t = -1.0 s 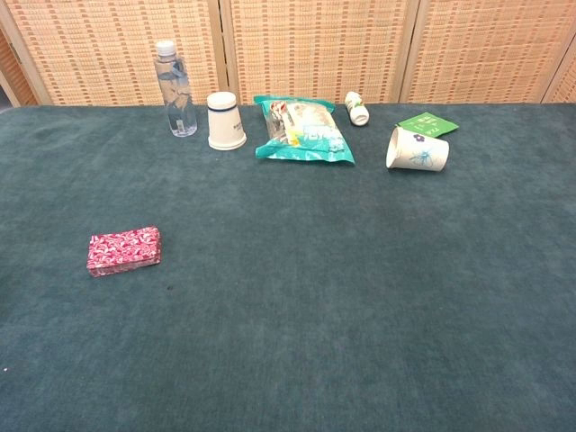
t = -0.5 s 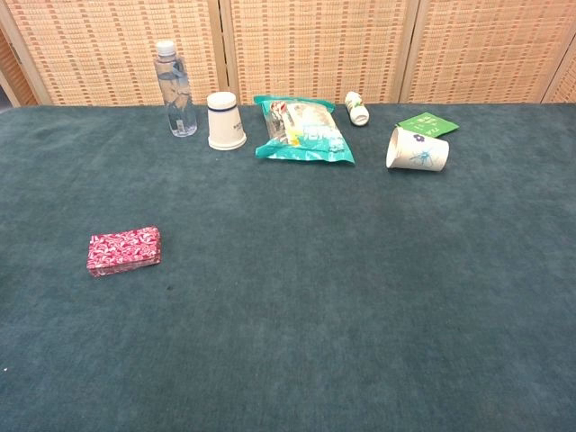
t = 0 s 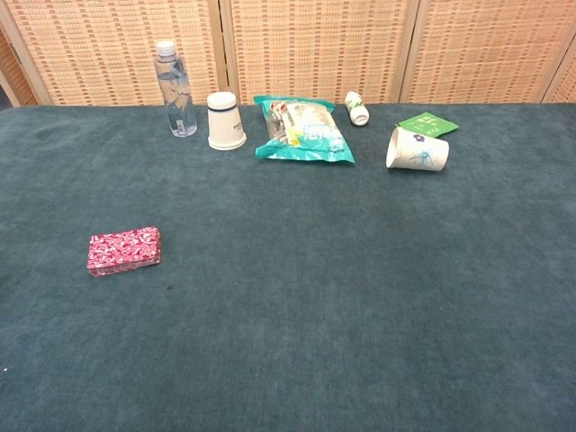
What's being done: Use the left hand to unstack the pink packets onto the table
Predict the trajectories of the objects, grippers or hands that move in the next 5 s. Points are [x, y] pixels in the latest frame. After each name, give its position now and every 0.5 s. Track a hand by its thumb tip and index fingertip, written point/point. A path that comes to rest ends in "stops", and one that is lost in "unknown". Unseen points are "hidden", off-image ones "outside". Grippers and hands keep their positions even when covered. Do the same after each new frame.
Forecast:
pink patterned packet: [124, 247] [124, 247] [124, 247] [124, 247] [124, 247] [124, 247] [124, 247] [125, 247] [124, 244] [76, 235] [4, 249]
left robot hand: outside outside [40, 240]/[75, 159] [99, 238]/[128, 190] [130, 265]/[153, 216] [116, 269]/[131, 228] [118, 268]/[124, 228] [121, 269]/[125, 231] [122, 266]/[124, 230] [68, 257]/[82, 218] [0, 270]/[4, 233]

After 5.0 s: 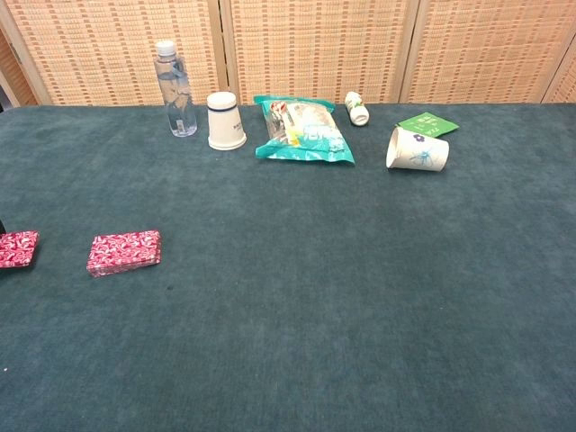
pink patterned packet: [124, 250] [124, 250] [124, 250] [124, 250] [124, 250] [124, 250] [125, 250] [115, 245] [77, 244] [1, 274] [0, 295]
left robot hand: [0, 270]/[4, 233] [2, 270]/[8, 227] [26, 263]/[42, 206] [98, 263]/[111, 214] [107, 272]/[112, 225] [121, 276]/[119, 231] [126, 272]/[124, 233] [114, 268]/[115, 231] [74, 266]/[77, 228] [0, 292]/[1, 249] outside

